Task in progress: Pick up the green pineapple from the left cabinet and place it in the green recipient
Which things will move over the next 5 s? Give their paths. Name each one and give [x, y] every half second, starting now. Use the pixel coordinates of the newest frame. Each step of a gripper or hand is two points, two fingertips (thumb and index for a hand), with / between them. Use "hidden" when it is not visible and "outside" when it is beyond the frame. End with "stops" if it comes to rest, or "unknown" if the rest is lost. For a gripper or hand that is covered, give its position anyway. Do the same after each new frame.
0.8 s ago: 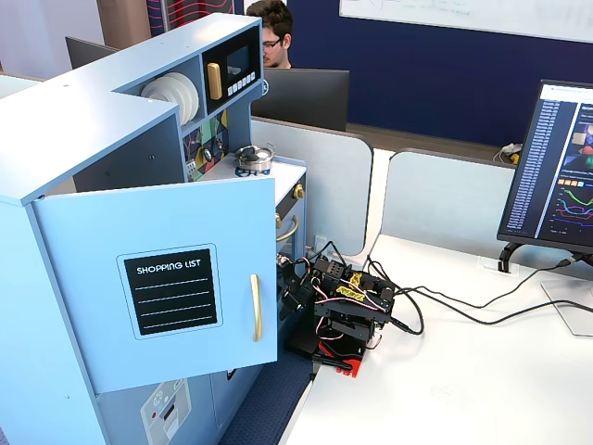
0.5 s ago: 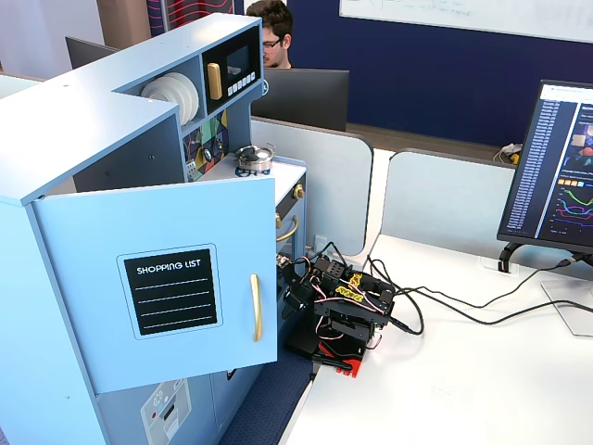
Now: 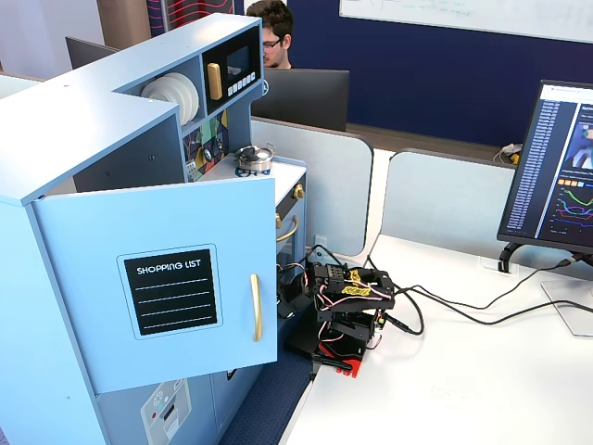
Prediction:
black robot gripper: [246, 322]/[249, 317] [233, 307]/[237, 299] [208, 299]/[213, 279] [186, 293]/[193, 272] [181, 294]/[186, 275] [184, 285]/[189, 270] [187, 277]/[192, 264] [213, 256]/[219, 245] [230, 222]/[235, 212] [196, 179]/[204, 170] [189, 173]/[200, 166]
human hand: outside outside outside outside outside outside outside outside [280, 67]/[284, 63] [313, 56]/[319, 55] [318, 57]/[323, 55]

